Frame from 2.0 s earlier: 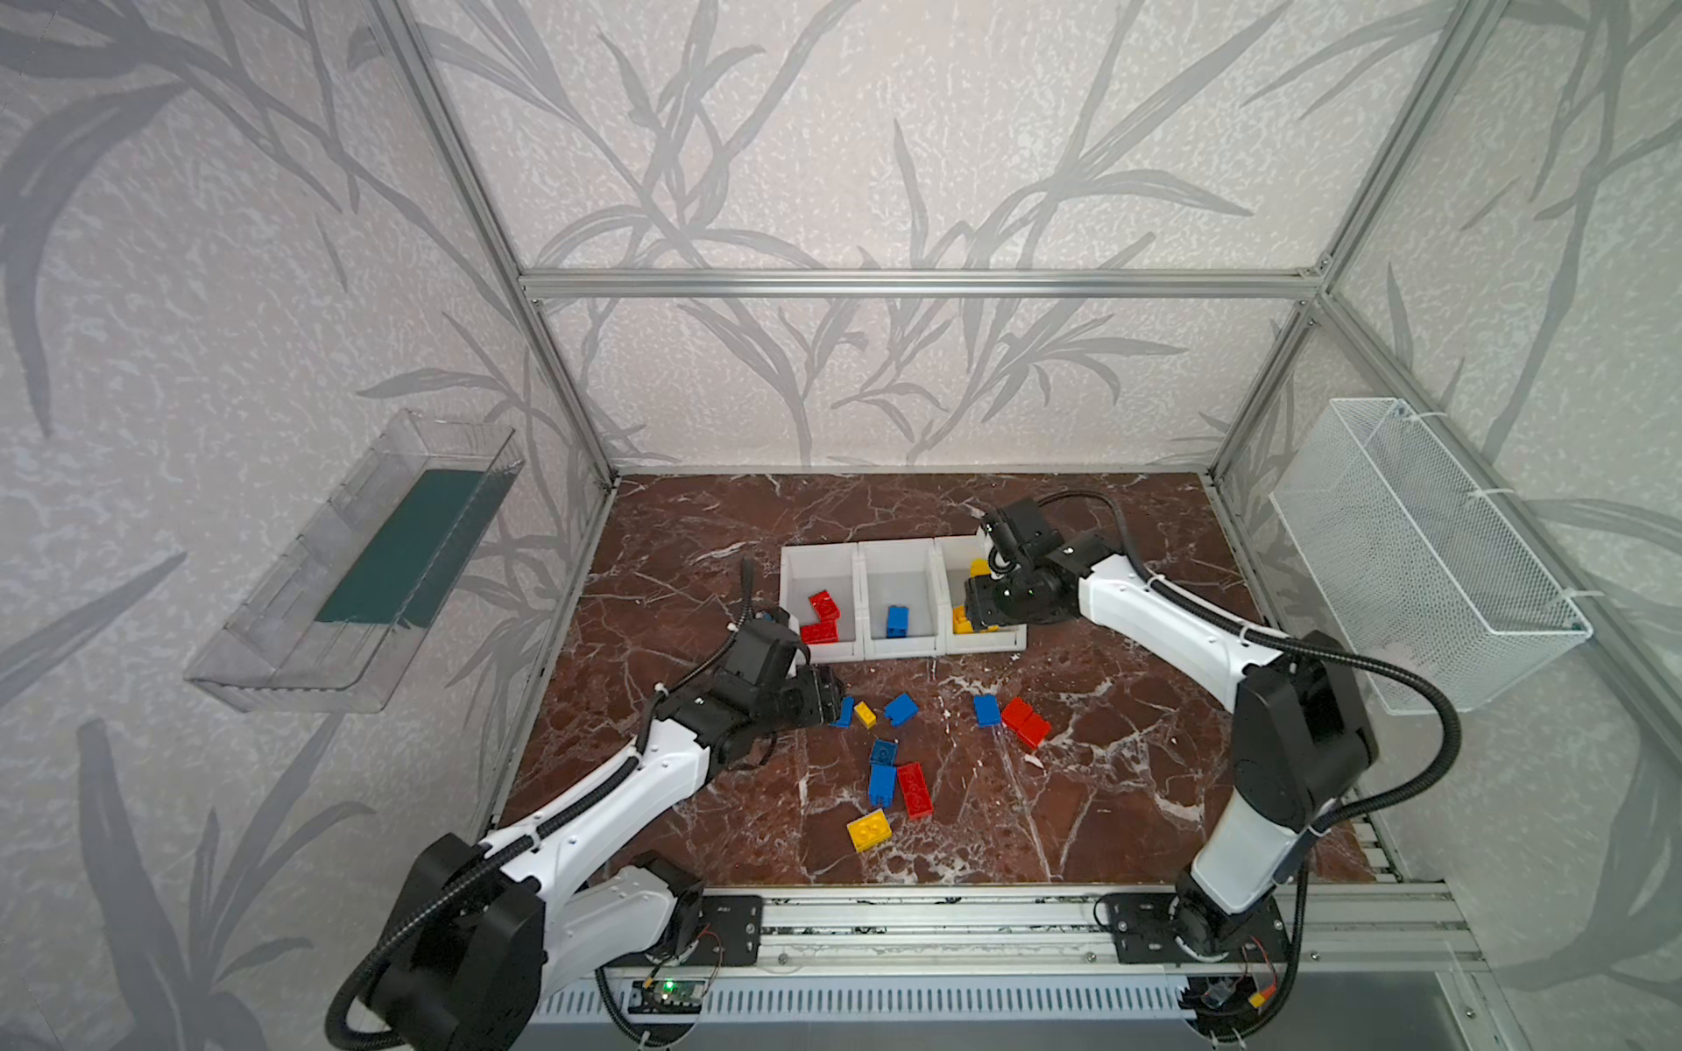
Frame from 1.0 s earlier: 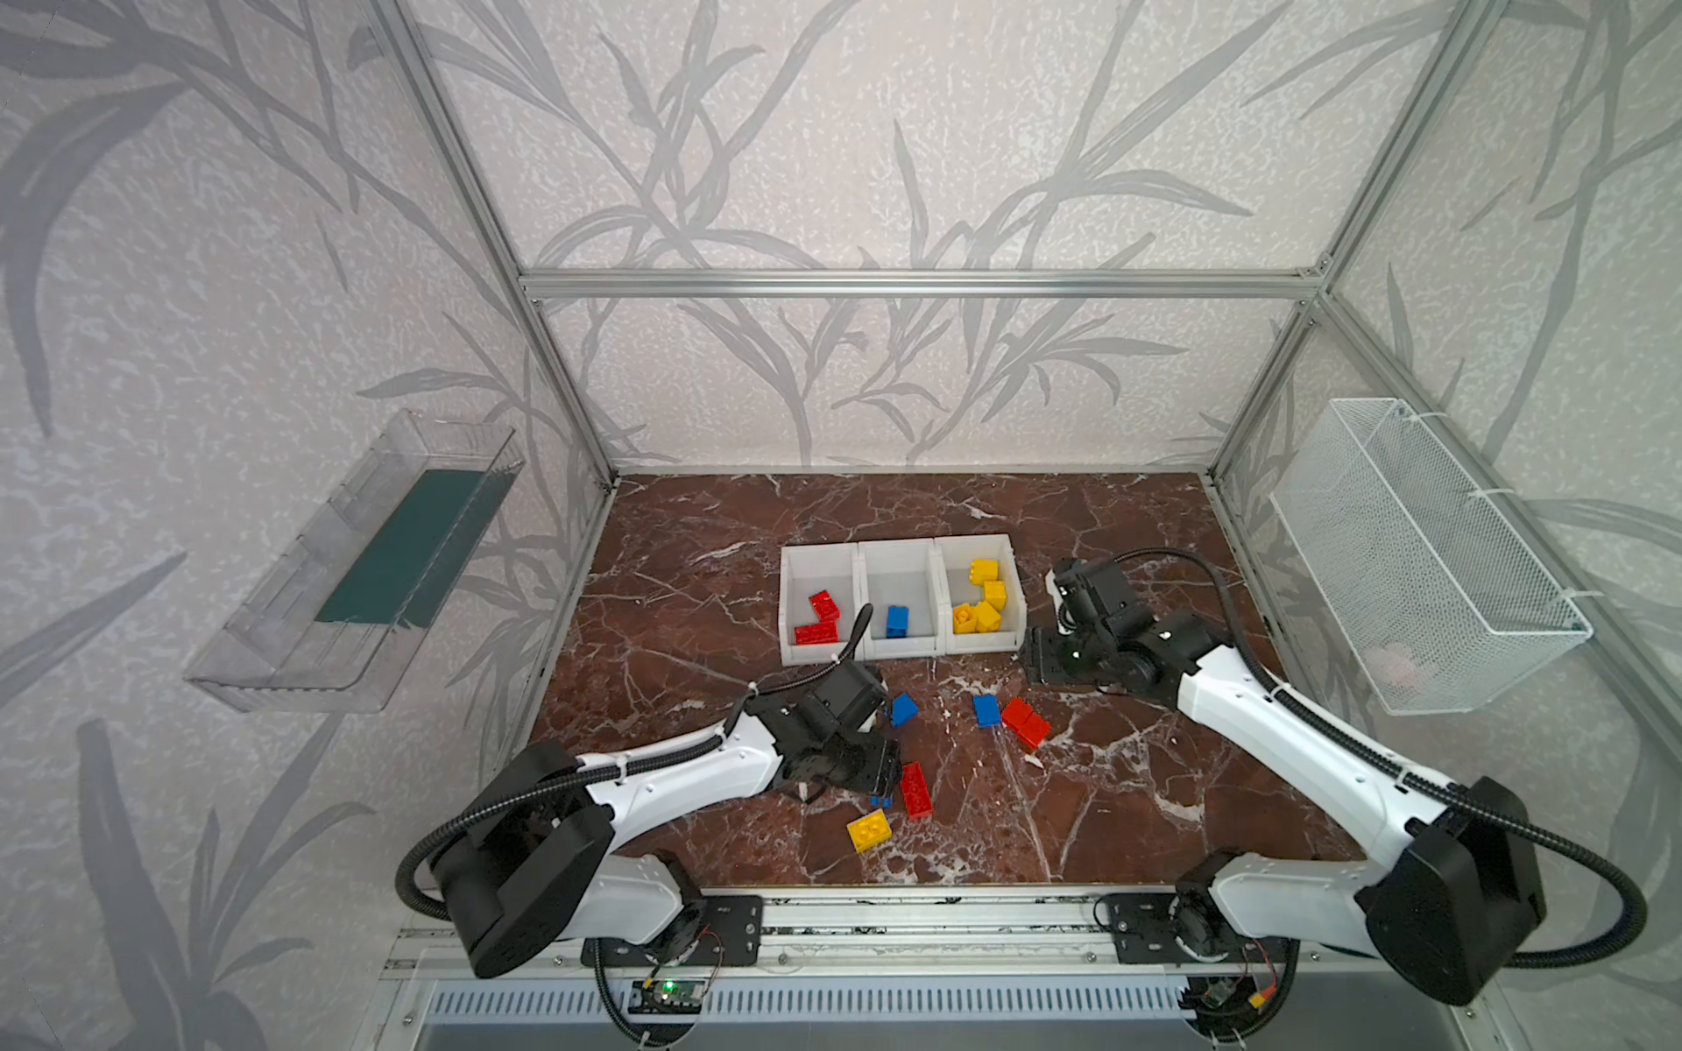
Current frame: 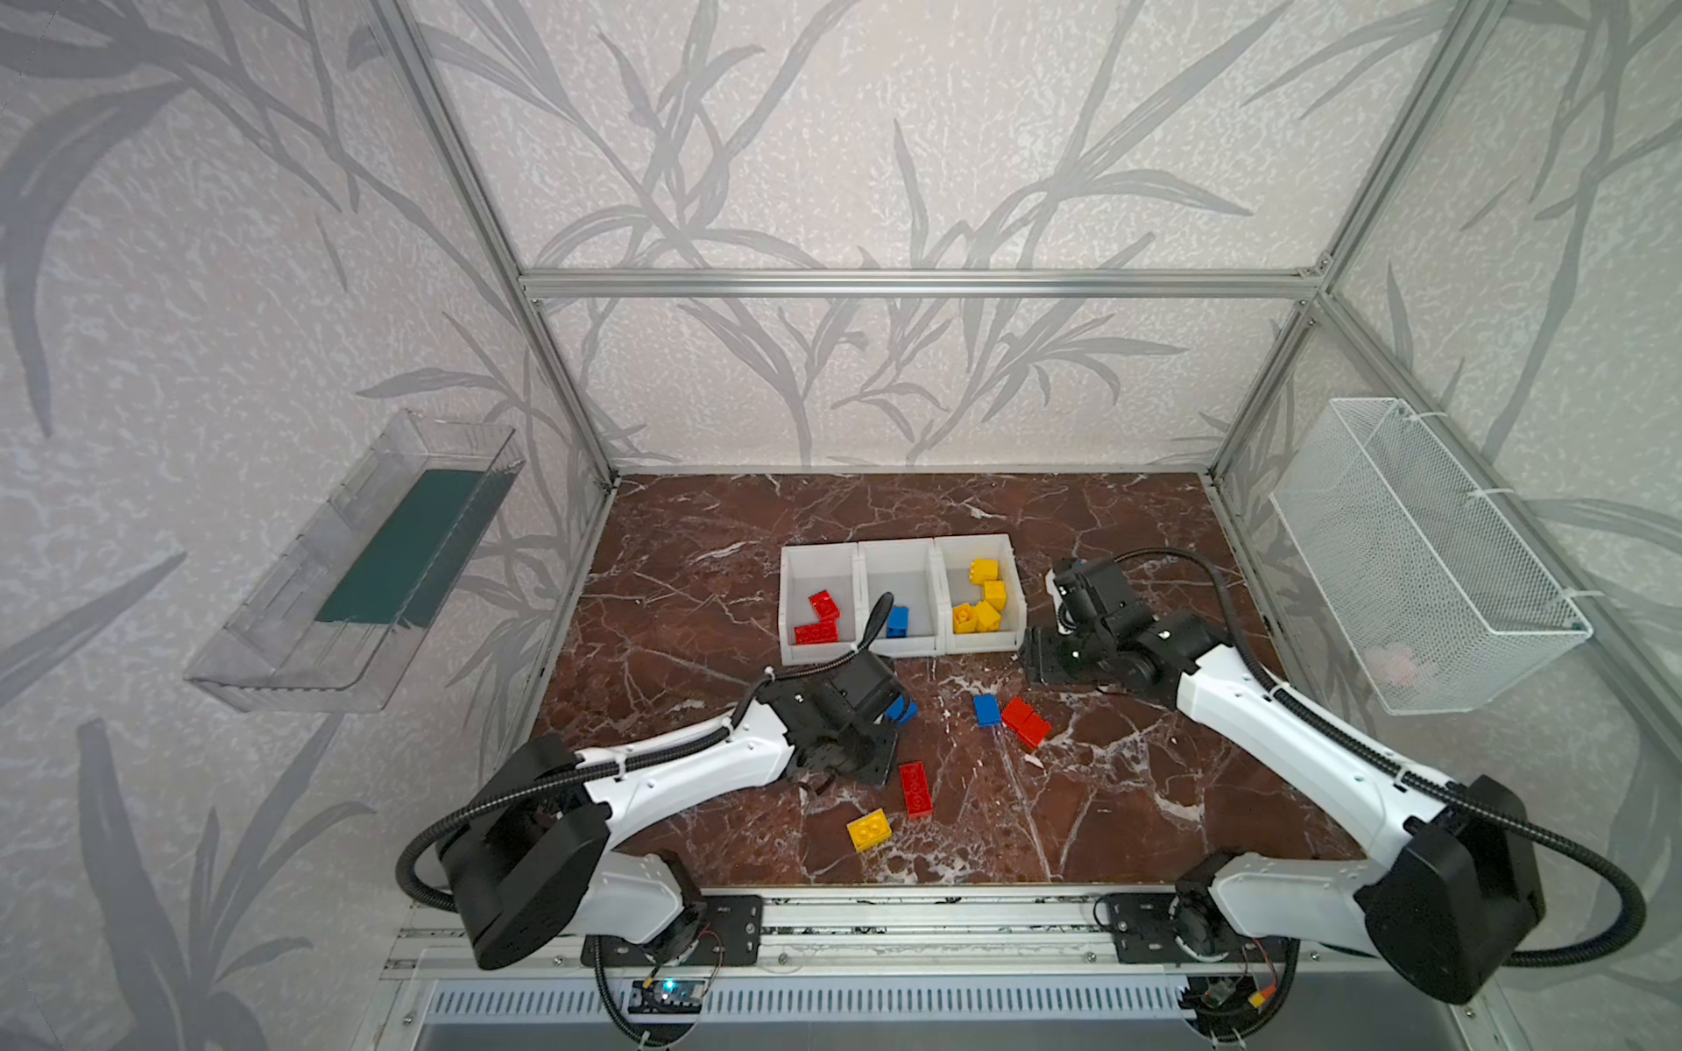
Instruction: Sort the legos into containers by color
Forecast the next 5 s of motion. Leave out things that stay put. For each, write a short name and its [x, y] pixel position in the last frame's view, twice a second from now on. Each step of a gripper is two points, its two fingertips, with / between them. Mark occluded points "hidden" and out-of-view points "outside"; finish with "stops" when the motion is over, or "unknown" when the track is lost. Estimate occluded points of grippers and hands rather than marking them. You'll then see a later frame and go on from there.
robot's left gripper: [870, 756]/[889, 762] [872, 586]/[890, 588] [894, 574]/[921, 575] [877, 582]/[911, 582] [817, 631]/[858, 629] [801, 640]/[844, 638] [798, 642]/[841, 638] [796, 650]/[839, 646] [785, 652]/[829, 647] [755, 680]/[799, 670] [755, 690]/[799, 678]
robot's right gripper: [1021, 657]/[1062, 658] [1022, 655]/[1064, 657] [1026, 662]/[1068, 664] [1029, 673]/[1072, 673] [1026, 724]/[1069, 719] [1015, 748]/[1056, 736] [1004, 738]/[1042, 722] [1012, 746]/[1039, 735] [978, 735]/[1002, 722] [872, 638]/[896, 626] [816, 625]/[843, 612]

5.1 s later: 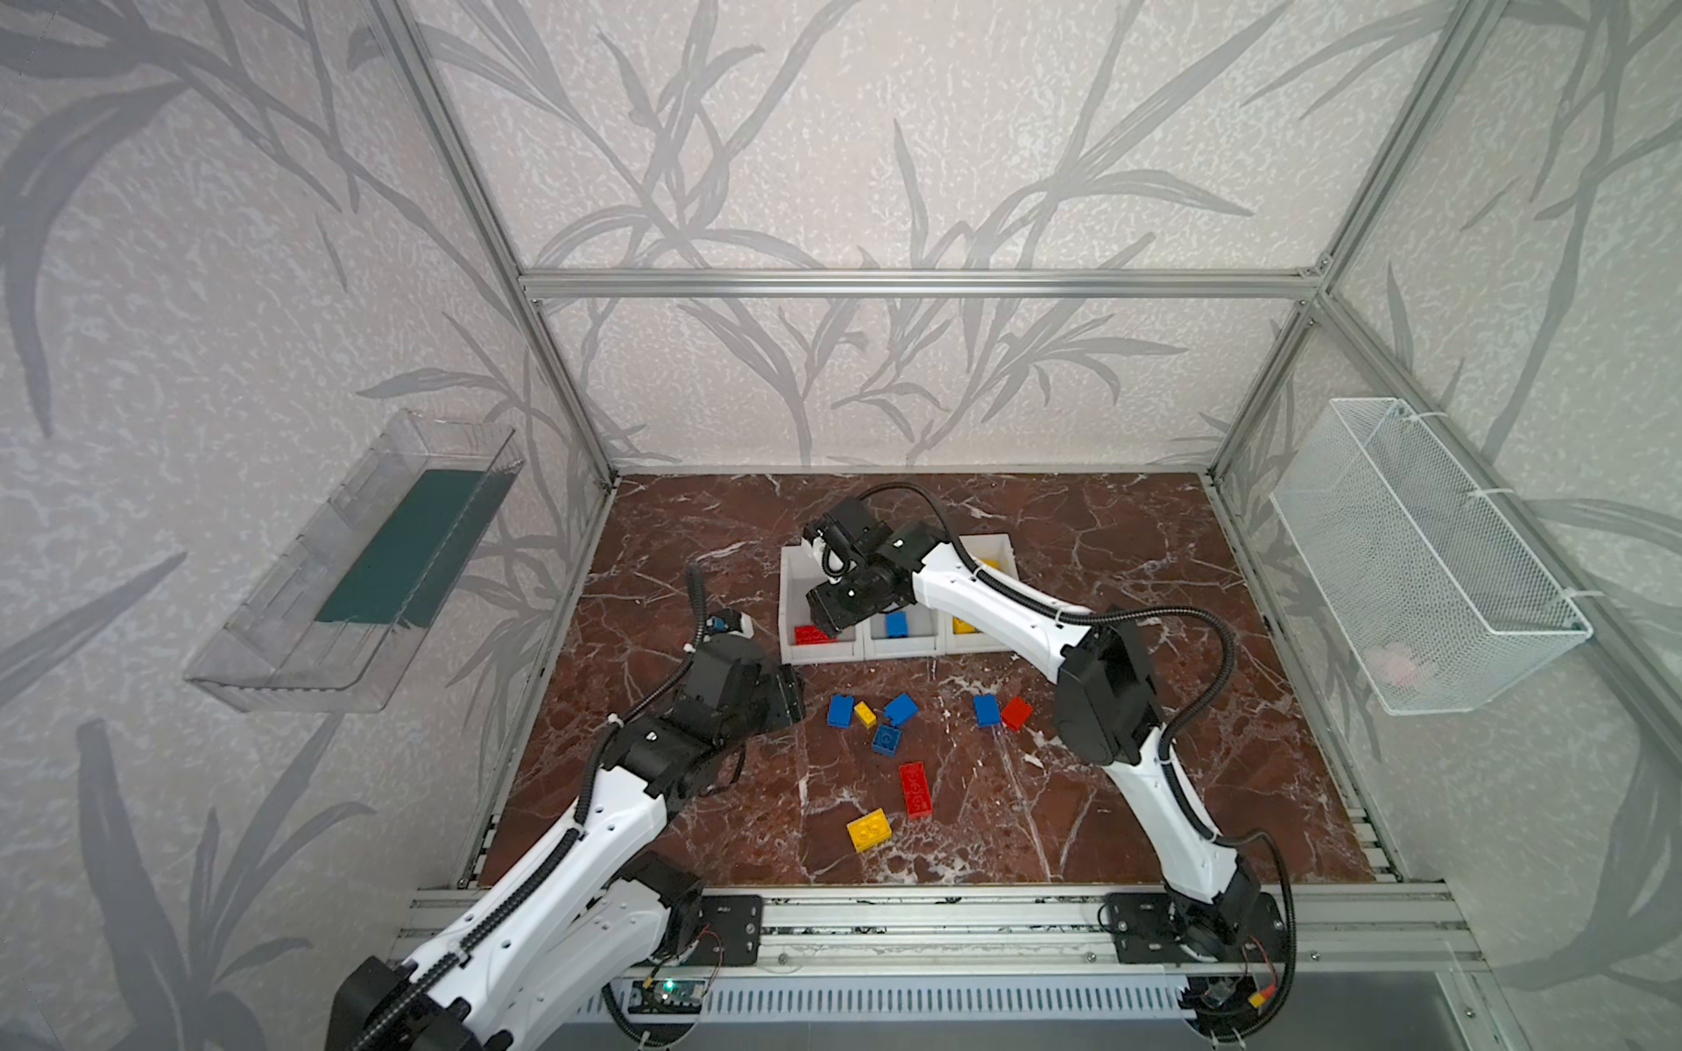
blue lego brick: [841, 709] [841, 709] [841, 709] hidden [841, 715] hidden hidden hidden [909, 607] stops
robot's left gripper: [756, 691]/[800, 679] [770, 696]/[813, 685] [797, 714]/[838, 707] [817, 710]/[855, 707] [834, 704]/[860, 704] [832, 710]/[860, 712] [867, 667]/[886, 670] [898, 587]/[921, 589] [884, 594]/[916, 596] [833, 638]/[870, 638] [813, 654]/[851, 651]
robot's right gripper: [812, 623]/[844, 607] [839, 626]/[874, 609] [956, 666]/[996, 654] [989, 666]/[1033, 659] [995, 671]/[1039, 666] [998, 672]/[1042, 667] [1020, 673]/[1064, 670] [1040, 675]/[1085, 674] [1044, 687]/[1091, 685] [1026, 715]/[1071, 711] [1019, 720]/[1061, 719]

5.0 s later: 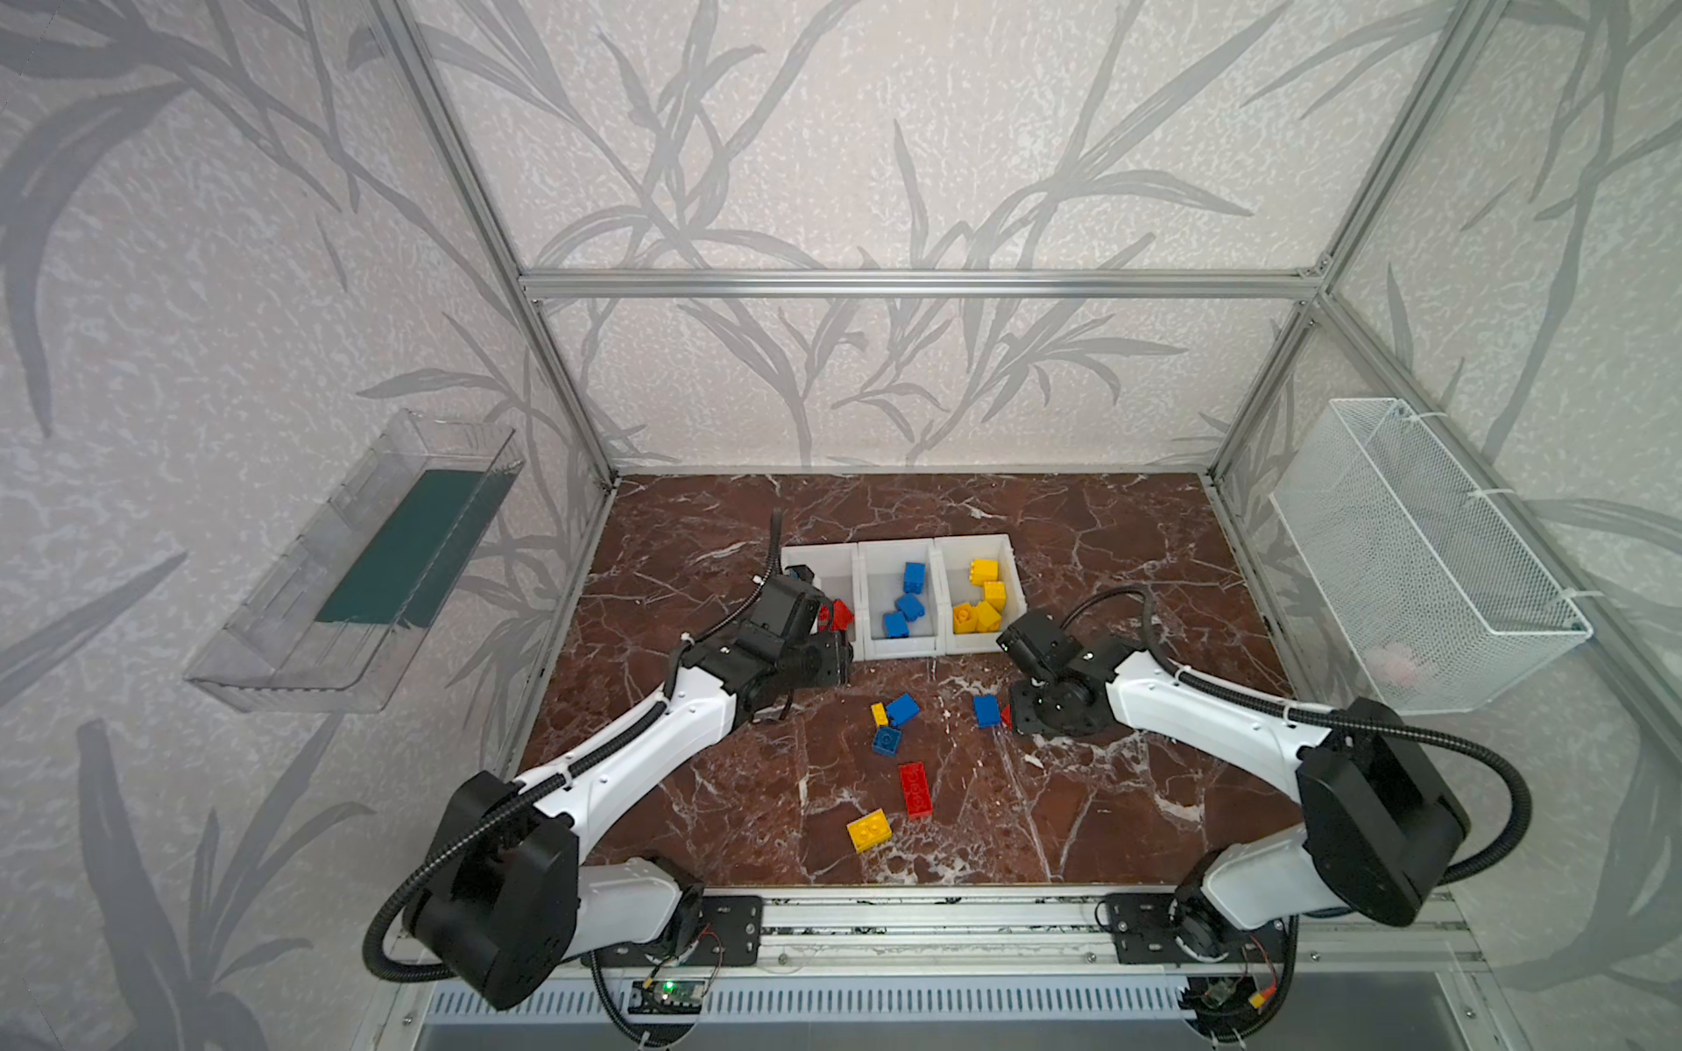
red square lego brick: hidden [1017, 717] [1020, 720] [1028, 728] hidden hidden [831, 620] stops
robot's left gripper: [812, 655]/[851, 652] [807, 659]/[846, 656] [804, 668]/[843, 665] [804, 668]/[842, 665] [789, 662]/[829, 658] [766, 682]/[807, 675] [762, 691]/[802, 683] [770, 696]/[811, 689] [809, 715]/[847, 710] [858, 721]/[894, 727] [878, 735]/[906, 744]
robot's right gripper: [1019, 718]/[1061, 719] [1003, 701]/[1043, 703] [1009, 706]/[1045, 708] [1016, 714]/[1039, 715] [1007, 704]/[1028, 704] [888, 586]/[907, 582] [814, 606]/[840, 598] [837, 601]/[871, 589] [950, 650]/[989, 642] [1009, 672]/[1052, 671] [1010, 672]/[1053, 672]

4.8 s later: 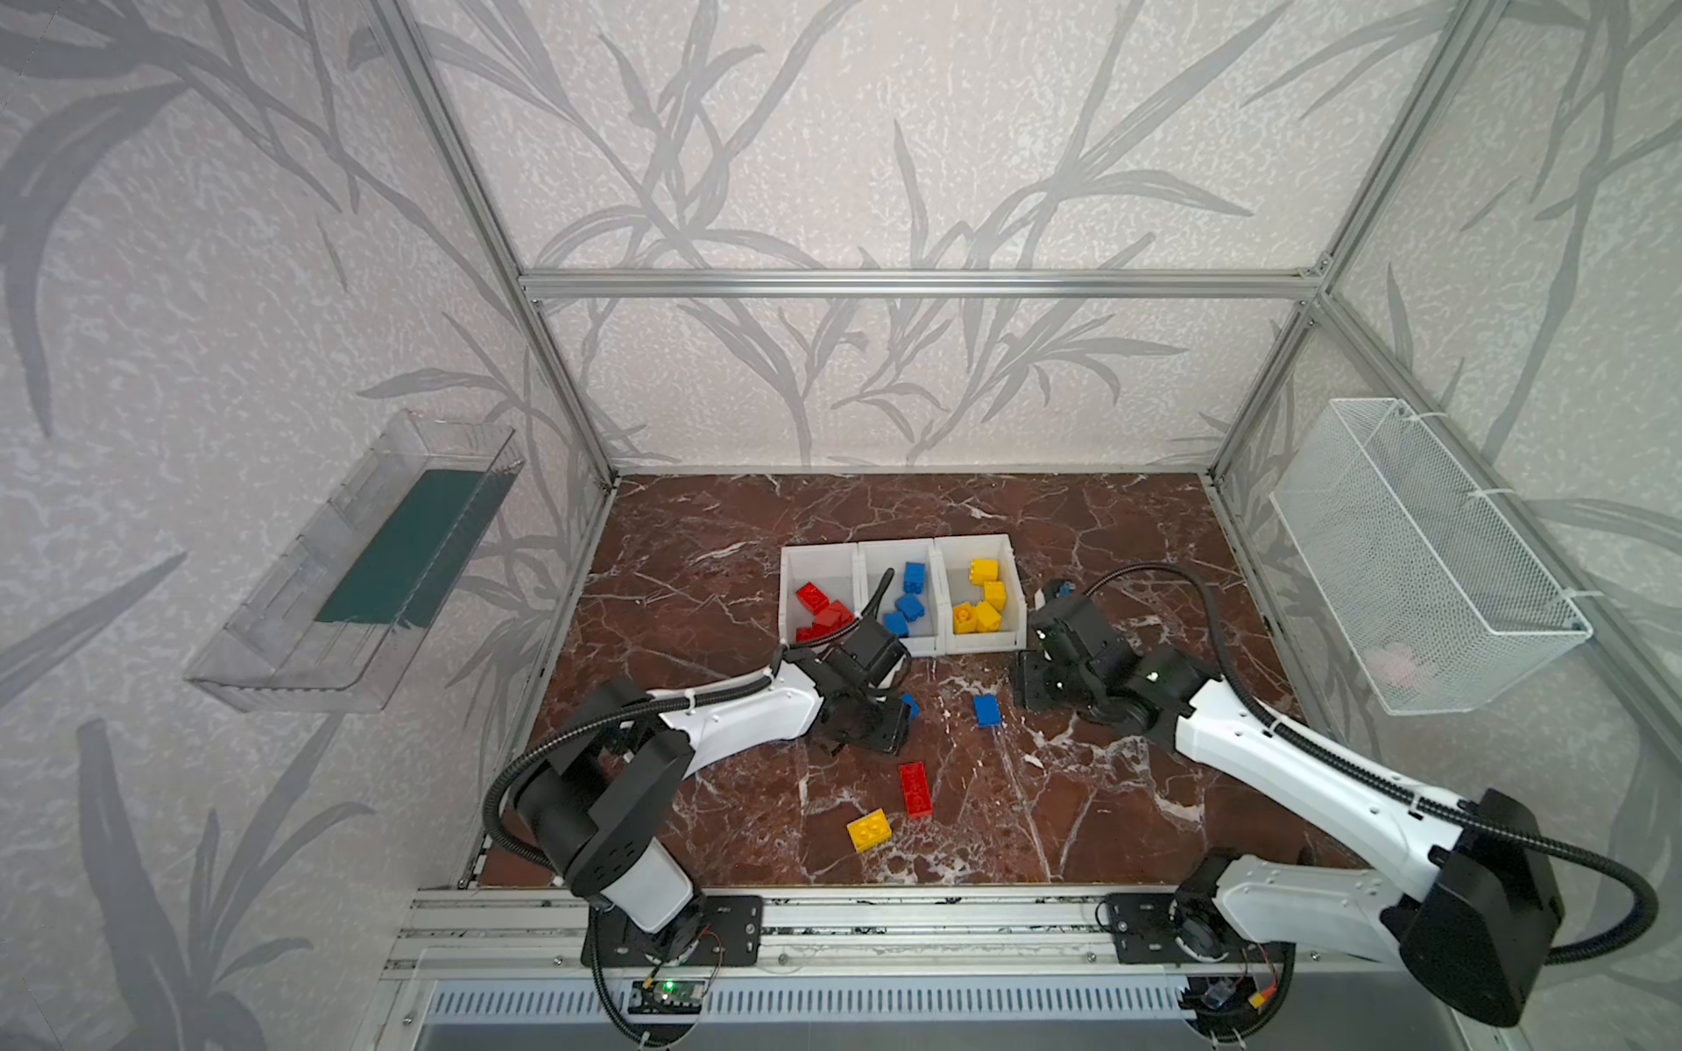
robot's left gripper: [871, 731]/[906, 740] [885, 737]/[904, 743] [900, 602]/[920, 606] [883, 590]/[917, 594] [850, 583]/[888, 586] [755, 646]/[799, 640] [745, 680]/[788, 668] stops
robot's right gripper: [1011, 672]/[1054, 671] [1010, 673]/[1054, 672] [1020, 669]/[1063, 670] [1031, 675]/[1075, 676] [1009, 690]/[1052, 687] [891, 721]/[925, 703] [863, 724]/[884, 708] [863, 718]/[878, 706] [867, 722]/[880, 711] [869, 720]/[877, 713] [872, 709]/[880, 702]

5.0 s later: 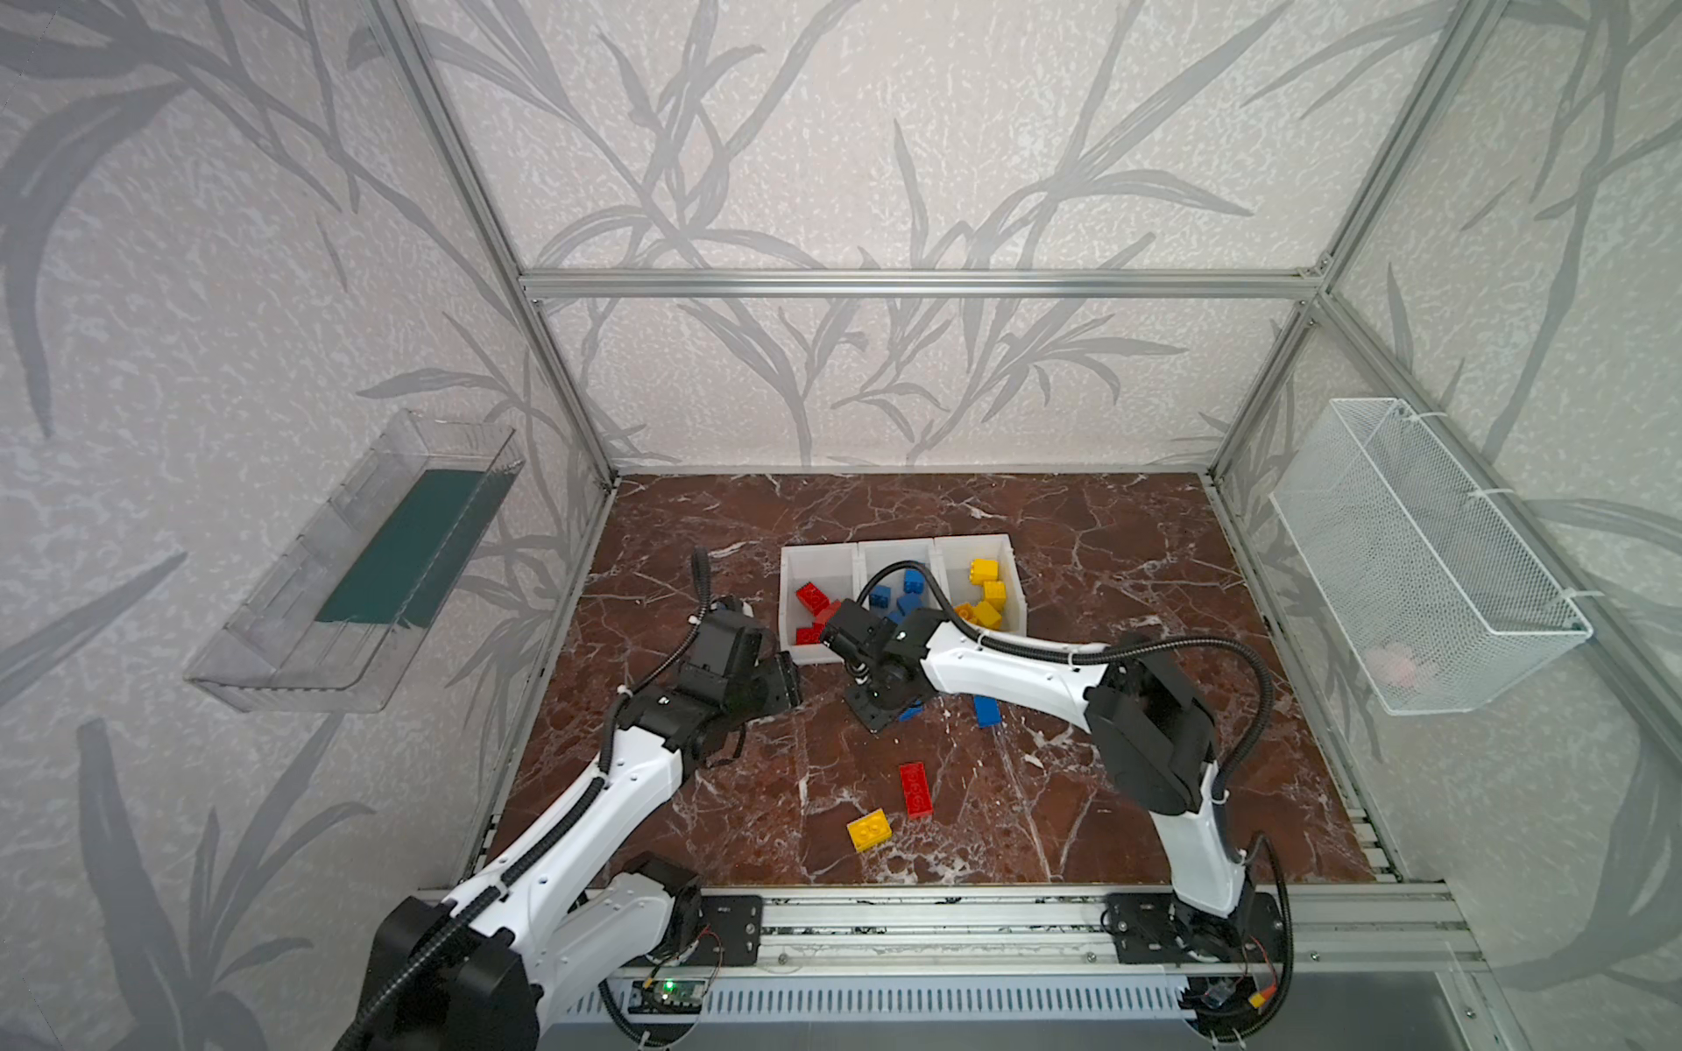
blue lego brick: [904, 704] [904, 704] [904, 704] [904, 704] hidden hidden hidden hidden hidden [912, 591] [912, 591]
robot's left gripper: [754, 684]/[796, 672] [763, 689]/[804, 677] [773, 689]/[813, 676] [824, 698]/[865, 696] [881, 684]/[920, 697] [891, 695]/[925, 715] [900, 705]/[921, 720] [905, 654]/[922, 663] [886, 576]/[914, 581] [875, 579]/[910, 585] [823, 628]/[862, 632]
robot's right gripper: [872, 709]/[880, 702] [955, 596]/[964, 593] [955, 589]/[989, 583] [988, 620]/[1025, 617] [1037, 671]/[1077, 673] [1038, 671]/[1078, 673] [1040, 677]/[1080, 679] [1046, 674]/[1086, 677] [1047, 677]/[1087, 681] [1049, 680]/[1089, 683] [1028, 706]/[1068, 705]

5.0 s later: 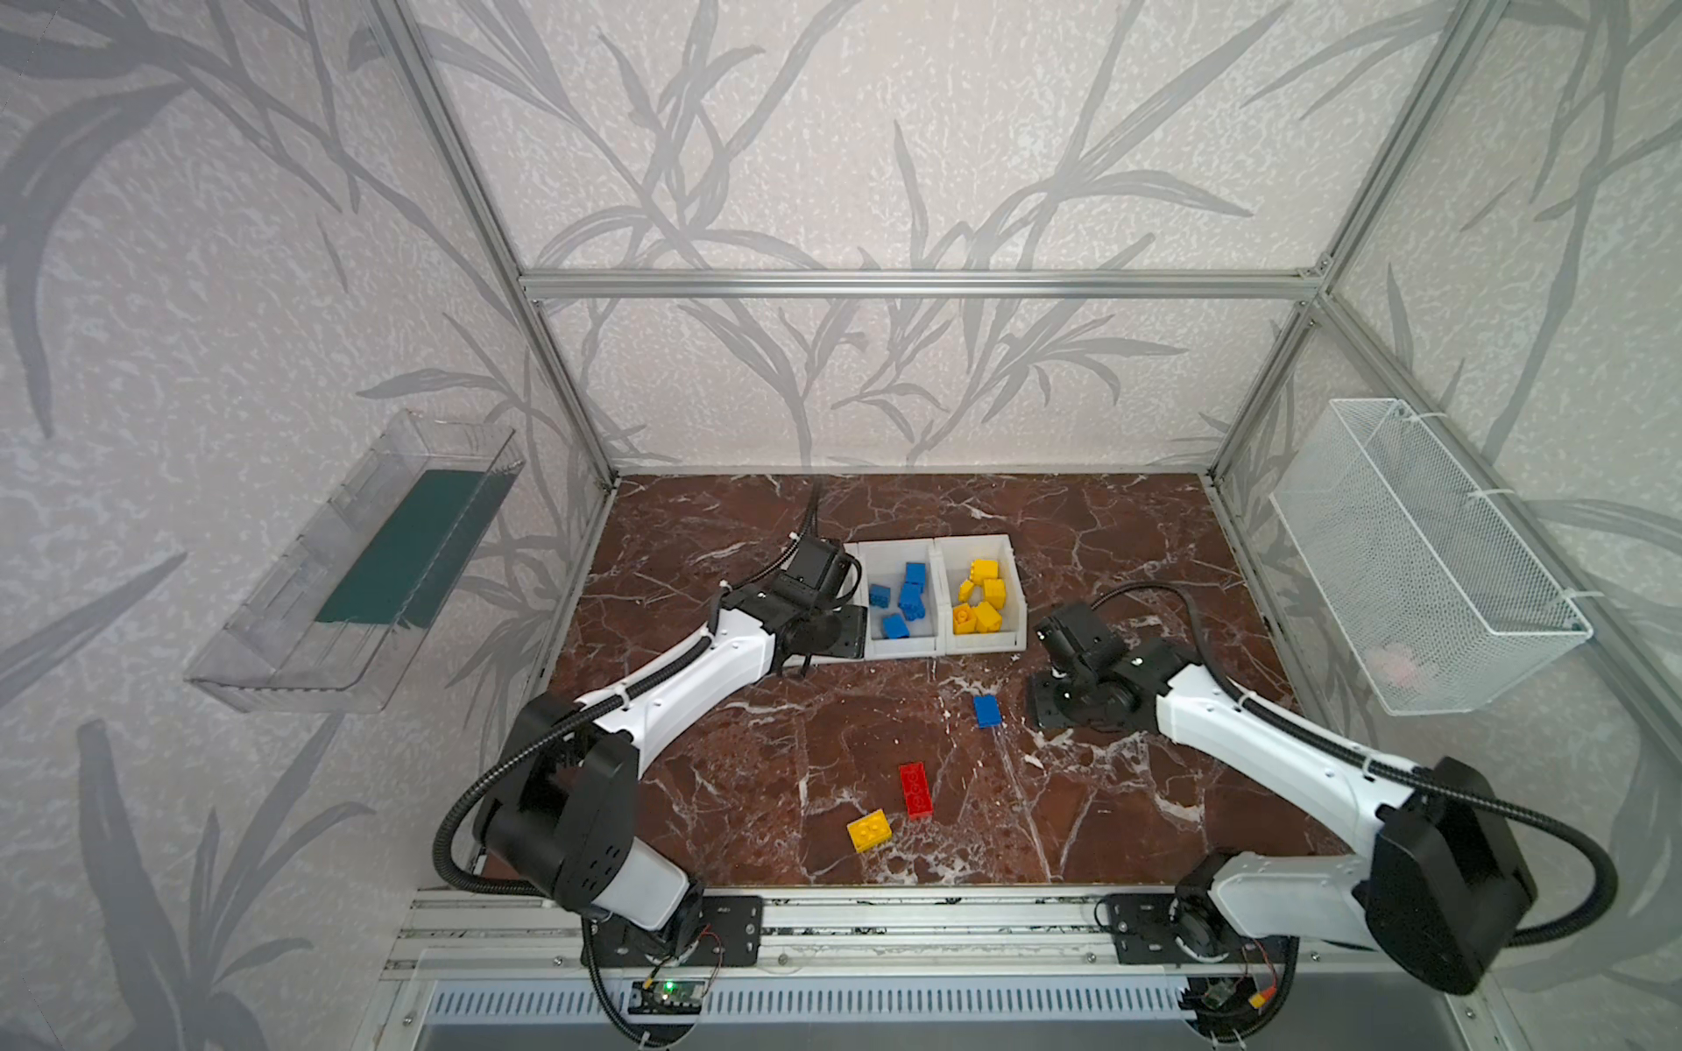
blue lego brick: [985, 709] hidden hidden hidden hidden hidden [907, 594] stops
robot's left gripper: [823, 628]/[862, 632] [794, 659]/[836, 659] [788, 667]/[831, 666] [783, 669]/[826, 667] [781, 680]/[824, 676] [789, 688]/[830, 684] [807, 690]/[848, 687] [858, 739]/[900, 746] [908, 763]/[948, 777] [910, 770]/[951, 789] [918, 781]/[952, 799]
robot's right gripper: [1028, 706]/[1068, 705] [973, 720]/[1010, 712] [975, 727]/[1000, 721] [964, 705]/[984, 699] [885, 596]/[904, 589] [889, 598]/[920, 588] [909, 600]/[942, 590] [975, 637]/[1011, 631] [1023, 655]/[1062, 653] stops

